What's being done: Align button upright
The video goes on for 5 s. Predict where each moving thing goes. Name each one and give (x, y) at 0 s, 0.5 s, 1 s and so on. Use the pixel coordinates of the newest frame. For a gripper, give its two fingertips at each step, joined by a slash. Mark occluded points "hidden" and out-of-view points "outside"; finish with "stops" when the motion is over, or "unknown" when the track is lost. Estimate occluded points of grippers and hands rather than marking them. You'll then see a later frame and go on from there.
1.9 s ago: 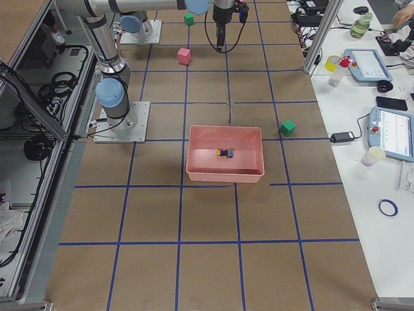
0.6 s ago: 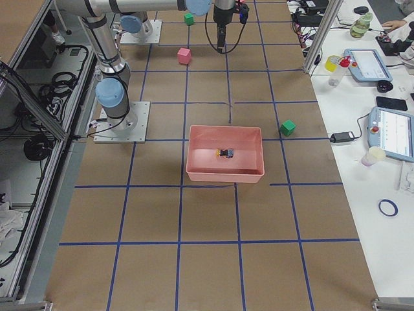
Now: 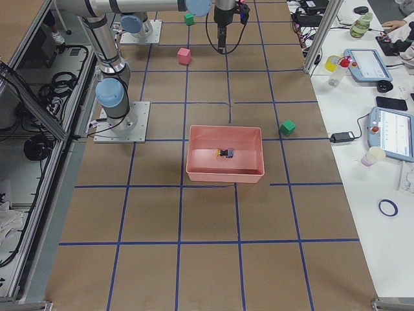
robot's right gripper: (220, 39)/(220, 52) (224, 44)/(224, 57) (227, 57)/(227, 71) (227, 75)/(226, 90) (227, 89)/(226, 106) (227, 104)/(225, 121) (227, 123)/(225, 140) (229, 131)/(227, 148) (227, 137)/(225, 153) (226, 140)/(223, 156) (224, 141)/(221, 157)

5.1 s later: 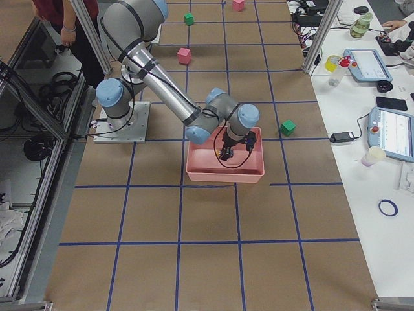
yellow-capped push button: (225, 153) (225, 153) (225, 153) (226, 148) (226, 144) (228, 136) (232, 118) (235, 102) (235, 91) (235, 85) (236, 79)
robot's right gripper: (224, 142)/(221, 158) (223, 143)/(219, 159) (220, 147)/(218, 157) (219, 149)/(218, 156) (220, 143)/(218, 150) (220, 134)/(219, 141) (226, 116)/(225, 123) (229, 98)/(228, 105) (229, 87)/(228, 93) (230, 80)/(229, 86) (230, 76)/(230, 82)

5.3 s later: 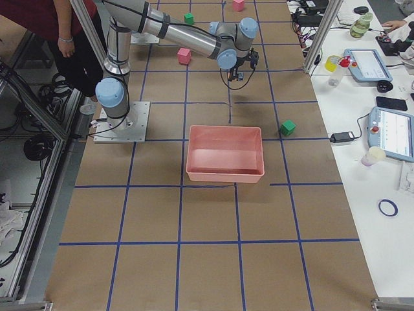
yellow-capped push button: (236, 76) (238, 72) (240, 68) (241, 65) stops
robot's right gripper: (231, 75)/(230, 80) (232, 71)/(232, 77) (236, 66)/(235, 72) (238, 61)/(238, 67) (238, 62)/(238, 67) (237, 63)/(237, 68) (237, 61)/(238, 69) (239, 57)/(240, 67) (239, 50)/(241, 61) (237, 45)/(238, 56) (235, 43)/(236, 56)

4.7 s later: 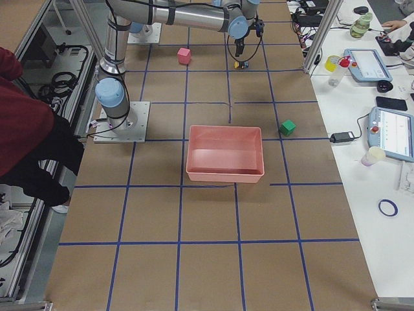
robot's left gripper: outside outside (224, 11)/(226, 19) (228, 25)/(229, 34) (234, 35)/(235, 44) (237, 44)/(239, 53) (238, 53)/(241, 62) (239, 57)/(241, 66) (239, 60)/(240, 68) (239, 63)/(240, 68) (242, 59)/(243, 64)
robot's right gripper: (237, 44)/(237, 56) (232, 43)/(234, 56) (229, 40)/(232, 54) (229, 39)/(232, 52) (228, 36)/(230, 49) (225, 35)/(228, 48) stops

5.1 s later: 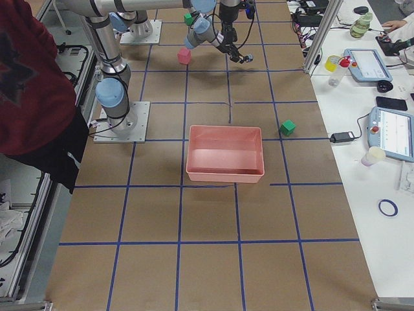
yellow-capped push button: (246, 59) (242, 57) (238, 56) (234, 56) (229, 58) (226, 63) stops
robot's left gripper: (243, 57)/(244, 61) (241, 54)/(243, 58) (236, 54)/(238, 56) (233, 53)/(236, 55) (226, 56)/(230, 58) (225, 60)/(229, 61) (223, 58)/(230, 61) (228, 48)/(237, 52) (229, 20)/(234, 27) outside/(229, 4) outside

